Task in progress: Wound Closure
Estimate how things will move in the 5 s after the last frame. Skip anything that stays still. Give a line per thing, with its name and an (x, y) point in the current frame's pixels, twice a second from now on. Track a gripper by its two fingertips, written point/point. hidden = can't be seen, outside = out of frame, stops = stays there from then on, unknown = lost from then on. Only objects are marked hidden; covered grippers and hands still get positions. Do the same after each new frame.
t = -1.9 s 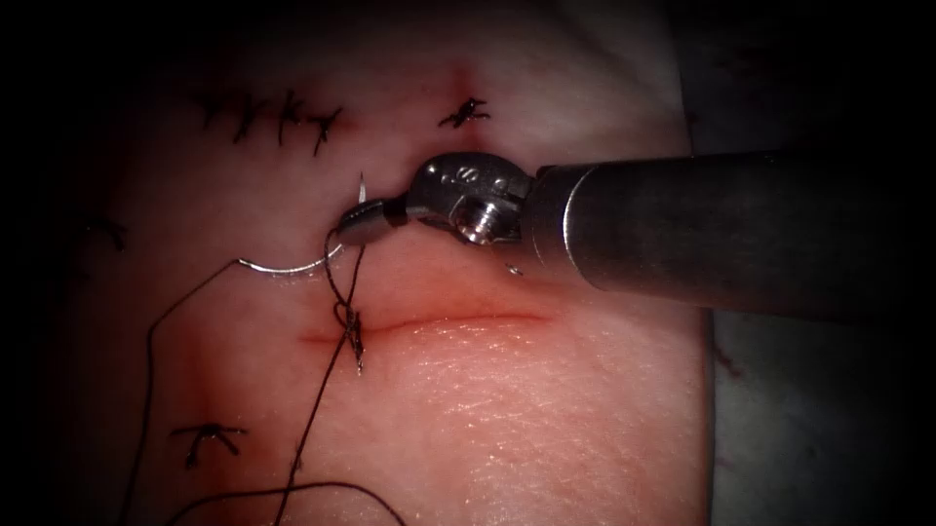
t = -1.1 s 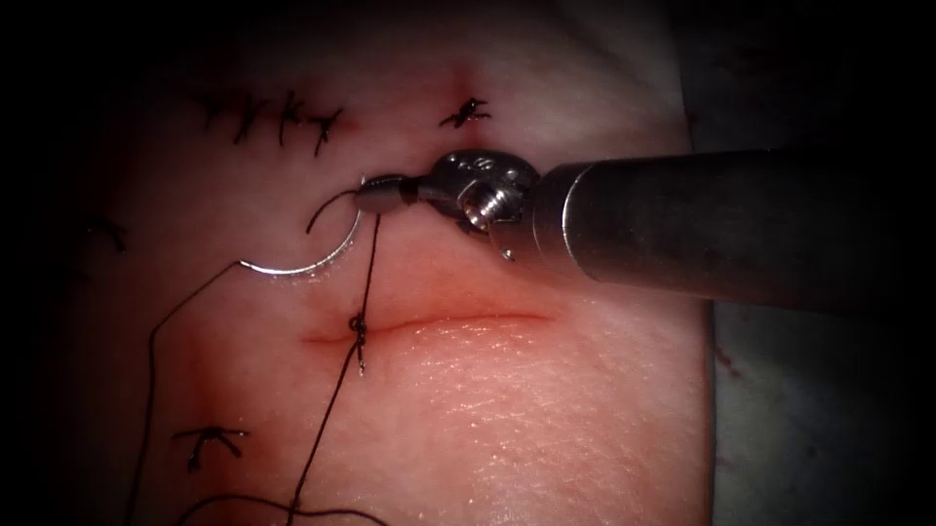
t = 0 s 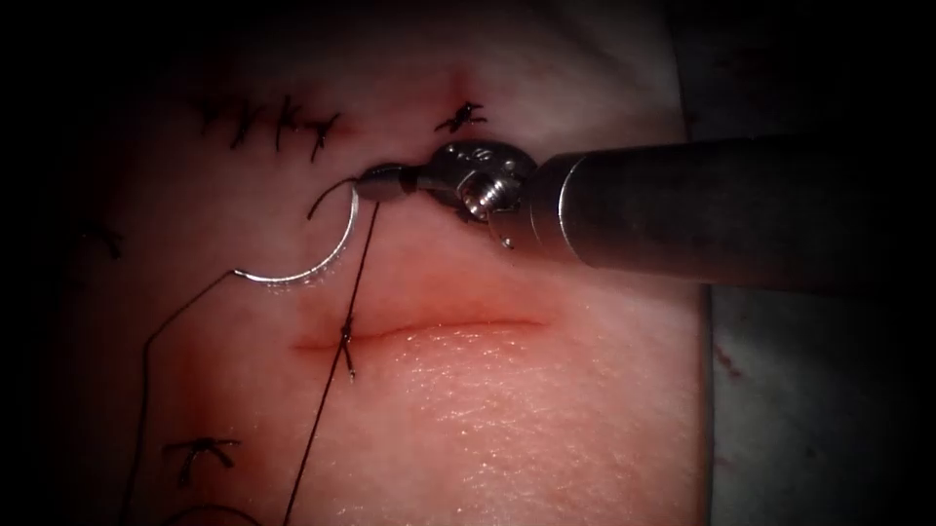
long black suture thread: (271, 397) (252, 384) (233, 370) (214, 357) (211, 351) (206, 327) (209, 314) (226, 314) (251, 330) (275, 351) (284, 352)
short black suture tail: (361, 231) (371, 232) (382, 233) (392, 234) stops
left gripper: outside outside outside (262, 392)/(252, 411) (230, 408)/(218, 427) (218, 327)/(206, 345) (251, 272)/(242, 287) (305, 235)/(299, 251) (370, 245)/(366, 262) (413, 300)/(410, 316) (419, 321)/(417, 336)
right gripper: (357, 180)/(358, 190) (344, 200)/(345, 211) (331, 220)/(332, 232) (319, 240)/(319, 253) (165, 267)/(167, 279) (181, 298)/(186, 311) (247, 275)/(248, 288) (278, 233)/(276, 246) (285, 194)/(281, 207) (271, 189)/(266, 202) (307, 186)/(282, 212)

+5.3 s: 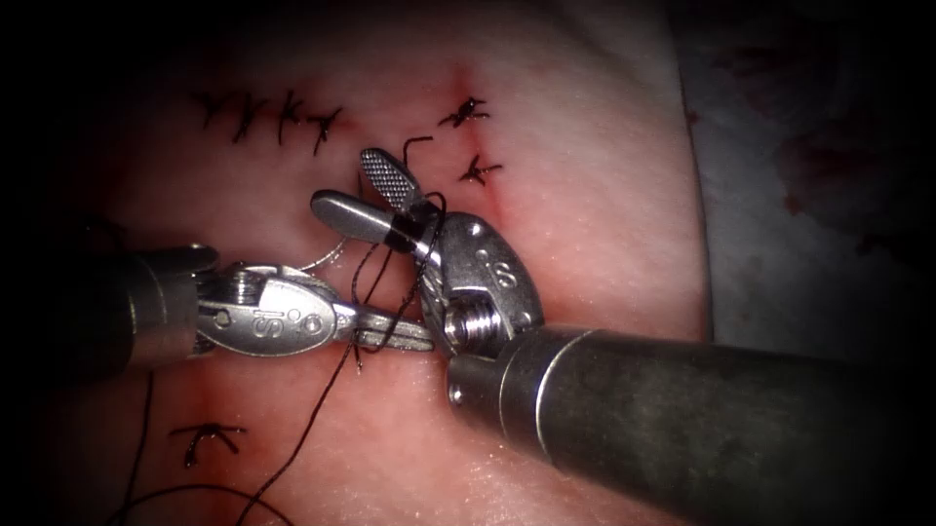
long black suture thread: (290, 359) (292, 357) (292, 357) (287, 351) (266, 347) (229, 345) (220, 307) (224, 302) (236, 304) (252, 308) (257, 304)
short black suture tail: (398, 231) (398, 231) (398, 231) (397, 232) (391, 243) (372, 293) (380, 365) (374, 406) (377, 434) (383, 438) (373, 437)
left gripper: (434, 333)/(431, 348) (455, 301)/(452, 316) (458, 289)/(456, 303) (431, 272)/(430, 287) (372, 235)/(370, 250) (326, 146)/(325, 162) (330, 20)/(331, 35) (303, 12)/(304, 26) (312, 12)/(314, 26) (342, 11)/(343, 25) (328, 0)/(329, 12)
right gripper: (367, 152)/(313, 200) (423, 143)/(372, 177) (428, 148)/(380, 174) (408, 138)/(374, 157) (397, 181)/(392, 189) (364, 261)/(358, 271) (366, 363)/(360, 373) (361, 423)/(355, 434) (368, 469)/(362, 480) (382, 495)/(374, 506) (380, 517)/(371, 524)

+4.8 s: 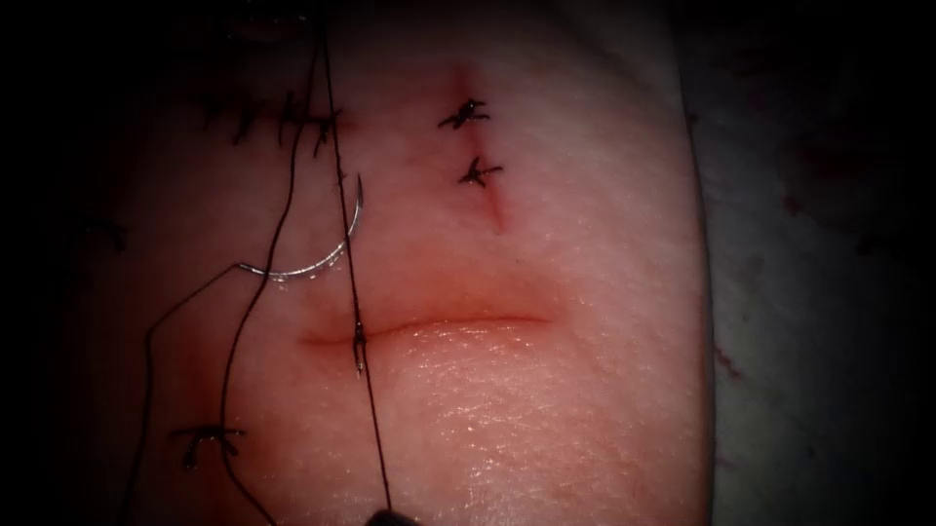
long black suture thread: (254, 304) (260, 305) (250, 315) (212, 339) (201, 359) (197, 374) (197, 387) (194, 398) (184, 406) (175, 413) (195, 418)
left gripper: (328, 0)/(329, 12) outside (290, 24)/(291, 39) (153, 73)/(155, 89) (136, 127)/(135, 145) (132, 168)/(131, 188) (132, 216)/(132, 239) (142, 267)/(141, 292) (128, 345)/(128, 369) (120, 392)/(120, 415) outside
right gripper: (380, 513)/(371, 523) (381, 515)/(370, 524) (402, 470)/(375, 516) (462, 390)/(422, 468) (406, 304)/(358, 379) (341, 281)/(299, 353) (314, 264)/(278, 338) (297, 267)/(265, 341) (335, 262)/(303, 341) (457, 273)/(427, 356) (655, 296)/(626, 381)

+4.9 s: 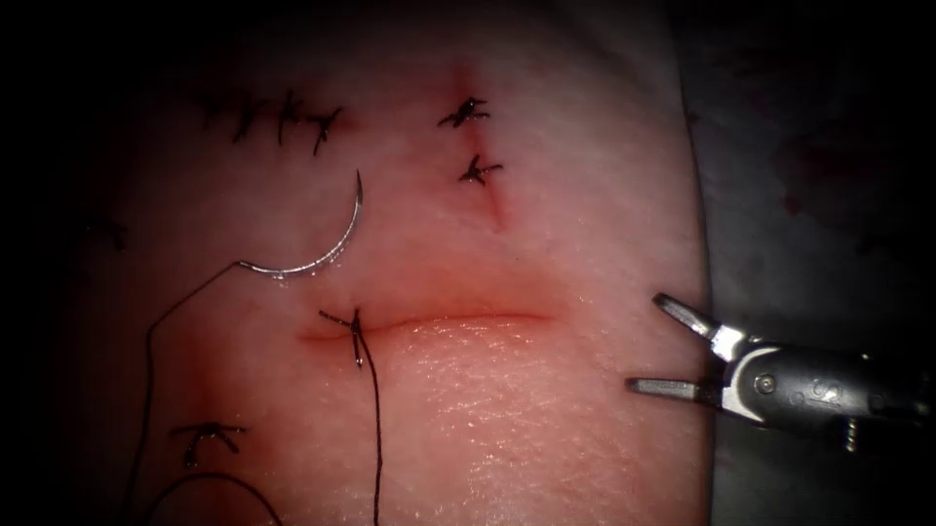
long black suture thread: (170, 416) (296, 423) (299, 380) (258, 380) (224, 368) (216, 356) (214, 361) (216, 365) (395, 453) (399, 442) (385, 458)
left gripper: outside (434, 424)/(392, 524) (373, 340)/(334, 504) (262, 352)/(213, 504) (163, 285)/(124, 457) (141, 236)/(124, 411) (154, 260)/(137, 427) (142, 278)/(129, 434) (175, 218)/(173, 378) (228, 265)/(231, 384) (370, 366)/(364, 474)
right gripper: (655, 298)/(627, 384) (653, 286)/(621, 367) (631, 284)/(600, 366) (619, 276)/(585, 361) (601, 279)/(561, 367) (498, 306)/(452, 397) (347, 317)/(298, 403) (380, 381)/(376, 394) (848, 440)/(845, 456) (841, 345)/(836, 425) (722, 294)/(718, 403)

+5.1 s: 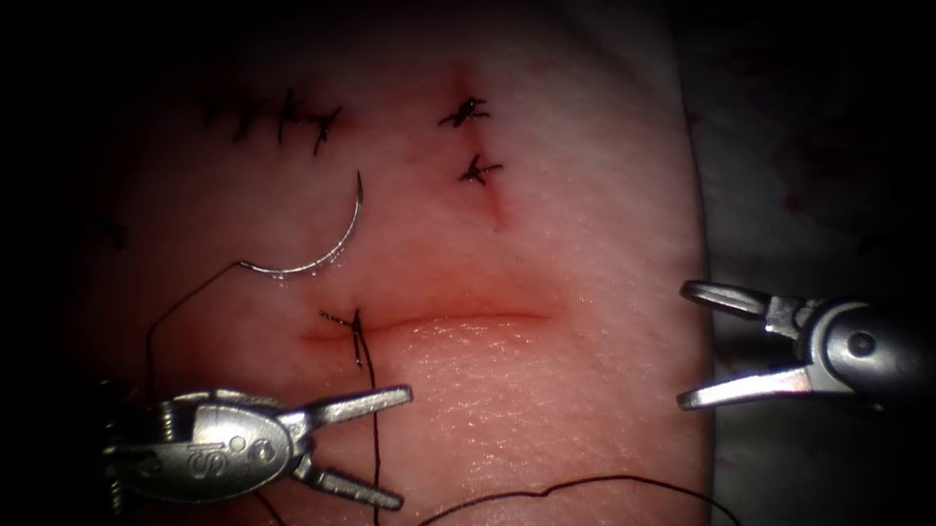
short black suture tail: (377, 434) (377, 434) (379, 434) (393, 428) (371, 398) (328, 408) (328, 410) (305, 409) (247, 406) (190, 402) (155, 400)
left gripper: (411, 393)/(401, 504) (364, 406)/(351, 468) (409, 427)/(367, 479) (408, 513)/(402, 524) (367, 432)/(364, 445) (329, 432)/(326, 449) (331, 433)/(328, 450) (307, 433)/(305, 450) (246, 430)/(244, 447) (185, 427)/(183, 444) (148, 425)/(146, 443)
right gripper: (683, 289)/(680, 400) (600, 272)/(594, 377) (575, 294)/(569, 405) (584, 291)/(578, 399) (495, 298)/(491, 399) (373, 292)/(373, 384) (310, 297)/(314, 385) (308, 301)/(312, 389) (384, 310)/(384, 400) (460, 318)/(456, 411) (513, 320)/(504, 414)

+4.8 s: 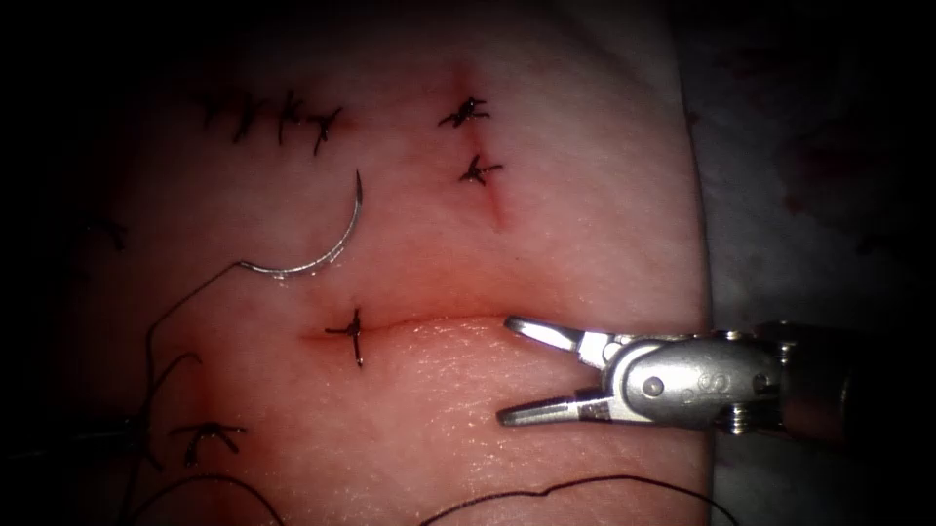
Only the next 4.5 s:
curved suture needle: (319, 248) (319, 248) (319, 248) (319, 248) (319, 248) (319, 248) (319, 248) (322, 248) (349, 233) hidden
left gripper: (148, 425)/(146, 443) outside outside outside (269, 161)/(322, 359) (299, 163)/(356, 316) (338, 171)/(399, 258) (341, 190)/(386, 256) (391, 200)/(403, 223) (472, 267)/(471, 288)
right gripper: (506, 323)/(499, 418) (523, 316)/(513, 409) (540, 309)/(527, 400) (547, 309)/(532, 399) (547, 313)/(531, 403) (544, 321)/(528, 411) (541, 332)/(525, 421) (541, 338)/(525, 427) (542, 341)/(527, 430) (554, 335)/(528, 429)

